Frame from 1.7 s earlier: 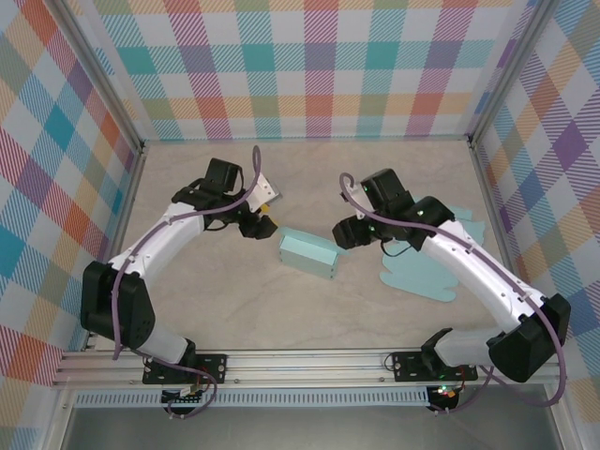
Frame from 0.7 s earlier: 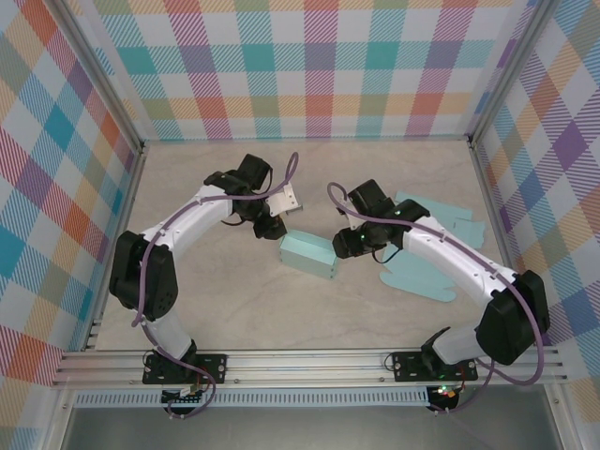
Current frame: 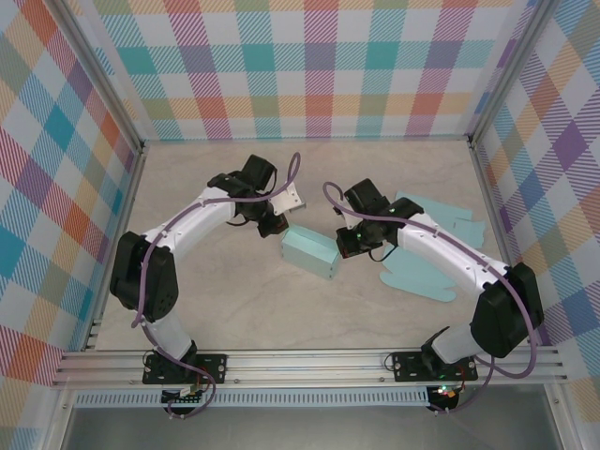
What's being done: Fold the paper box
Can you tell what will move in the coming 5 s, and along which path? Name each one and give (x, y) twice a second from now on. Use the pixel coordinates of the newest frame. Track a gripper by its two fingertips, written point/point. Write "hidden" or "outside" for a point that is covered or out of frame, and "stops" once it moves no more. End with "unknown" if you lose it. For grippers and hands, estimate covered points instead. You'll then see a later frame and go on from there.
light blue folded paper box: (311, 251) (309, 242) (306, 233) stops
robot's left gripper: (286, 227)/(286, 227) (282, 224)/(283, 224) (278, 218)/(279, 218) stops
robot's right gripper: (341, 248)/(342, 248) (340, 237)/(340, 237) (335, 223)/(336, 223) (331, 219)/(334, 219) (330, 217)/(333, 217) (327, 212)/(330, 212) (329, 215)/(331, 215) (330, 217)/(330, 217) (328, 220)/(329, 220) stops

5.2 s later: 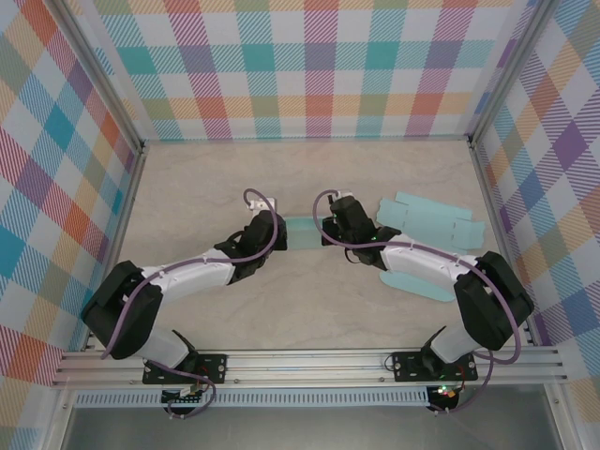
robot's left gripper: (271, 224)/(280, 224) (259, 223)/(290, 221) (258, 217)/(281, 212) (267, 221)/(274, 218) (266, 225)/(273, 221) (251, 229)/(270, 221) (253, 224)/(269, 217) (264, 226)/(270, 223) stops
robot's right gripper: (327, 224)/(328, 223) (326, 225)/(327, 225) (326, 225)/(326, 225) (325, 226)/(325, 226) (325, 227)/(325, 227) (324, 227)/(325, 227) (324, 228)/(324, 227) (323, 228)/(324, 228) (317, 240)/(333, 237) (291, 210)/(323, 208) (295, 221)/(325, 217)

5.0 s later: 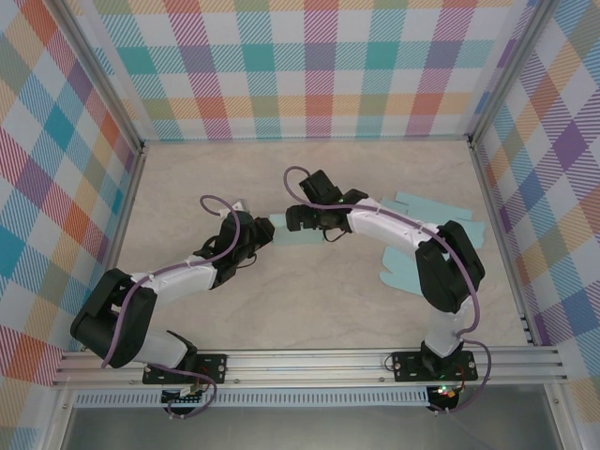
light blue folded paper box: (297, 230) (297, 229) (296, 228) (296, 228) (296, 230) (295, 232) (296, 233) (292, 221) (257, 202) (247, 192) (247, 192)
light blue die-cut box blank: (427, 246) (427, 246) (427, 246) (427, 246) (427, 246) (427, 246) (427, 246) (427, 246) (427, 246) (427, 246) (409, 236)
robot's left gripper: (266, 226)/(268, 225) (265, 226)/(267, 225) (265, 225)/(265, 225) (264, 225)/(264, 224) (247, 231)/(262, 224) (259, 213)/(283, 217) (280, 213)/(295, 236) (279, 216)/(286, 230) (241, 196)/(248, 214) (230, 194)/(244, 220) (204, 185)/(238, 198)
robot's right gripper: (295, 220)/(325, 217) (313, 218)/(325, 218) (321, 217)/(326, 219) (323, 218)/(324, 219) (319, 217)/(322, 218) (318, 218)/(328, 221) (333, 208)/(361, 213) (375, 216)/(410, 222) (424, 227)/(455, 247) (454, 247)/(481, 269) (452, 244)/(475, 264)

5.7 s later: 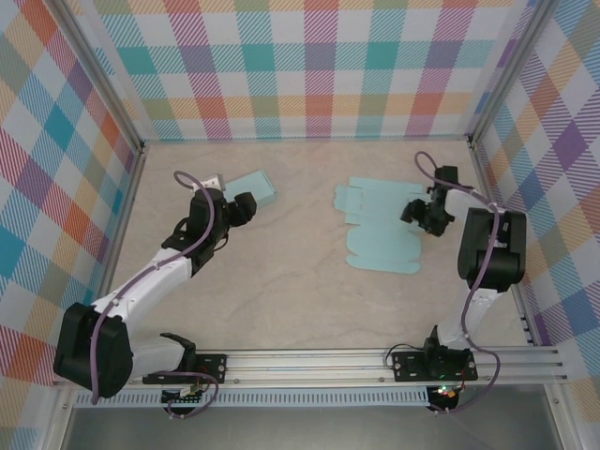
light blue die-cut box blank: (384, 223) (360, 216) (360, 216) (354, 222) (328, 246) (310, 248) (304, 245) (303, 241) (304, 244) (302, 231) (302, 232)
robot's left gripper: (226, 204)/(247, 197) (279, 191)/(297, 185) (303, 192)/(324, 191) (320, 190)/(320, 190) (294, 211)/(294, 211) (268, 221)/(268, 221) (260, 220)/(261, 220) (257, 221)/(257, 221) (259, 223)/(259, 223) (255, 215)/(265, 219) (235, 164)/(268, 187)
robot's right gripper: (407, 220)/(425, 229) (386, 218)/(407, 224) (396, 206)/(425, 217) (397, 200)/(423, 214) (395, 206)/(416, 222) (362, 219)/(377, 224) (347, 229)/(361, 231) (346, 229)/(362, 228) (337, 217)/(349, 214) (342, 210)/(342, 210) (341, 215)/(341, 214)

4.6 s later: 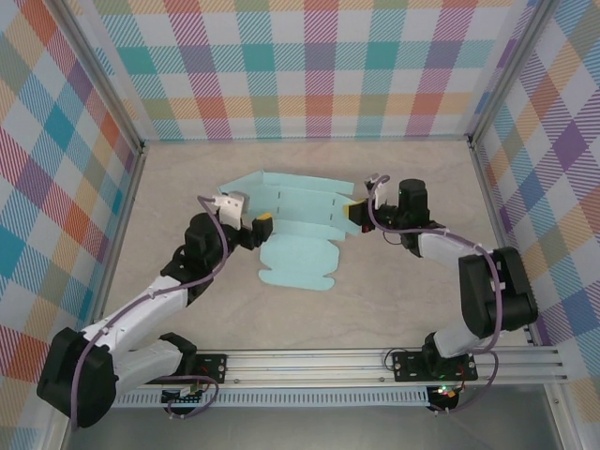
light blue die-cut box blank: (302, 228) (302, 233) (302, 238) (301, 241) (303, 243) (313, 240) (322, 238) (324, 240) (323, 243) (325, 249) (327, 249)
robot's left gripper: (246, 206)/(268, 214) (242, 157)/(272, 183) (272, 164)/(282, 191) (274, 185)/(274, 186) (273, 206)/(273, 206) (283, 203)/(283, 203) (289, 208)/(289, 208) (291, 208)/(291, 209) (293, 209)/(293, 209) (292, 215)/(292, 216) (293, 214)/(295, 218)
robot's right gripper: (344, 208)/(344, 208) (340, 218)/(340, 218) (338, 225)/(339, 225) (336, 223)/(336, 222) (337, 220)/(342, 215) (358, 204)/(375, 203) (352, 184)/(368, 191) (339, 186)/(353, 193) (334, 197)/(344, 203) (338, 201)/(342, 204) (339, 205)/(343, 207)

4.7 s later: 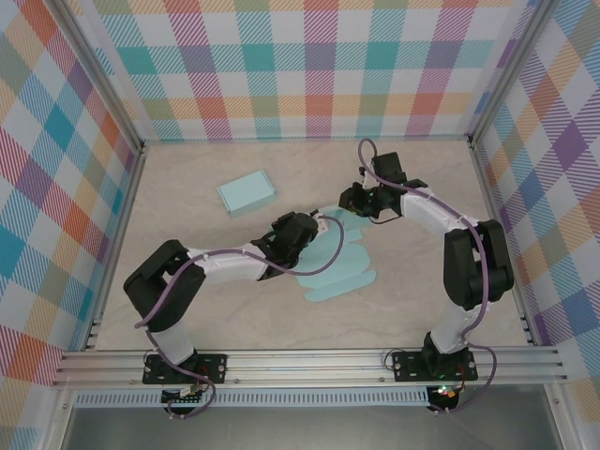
light blue die-cut box blank: (327, 252) (326, 247) (325, 242) (324, 237) (324, 238) (326, 236) (325, 232) (326, 232) (327, 232) (328, 236) (329, 238)
robot's right gripper: (339, 205)/(343, 207) (339, 205)/(342, 207) (337, 204)/(347, 208) (362, 213)/(373, 218) (357, 226)/(364, 230) (350, 214)/(360, 218) (345, 211)/(353, 215) (346, 210)/(353, 213) (342, 208)/(347, 211) (335, 215)/(343, 221) (347, 219)/(359, 226)

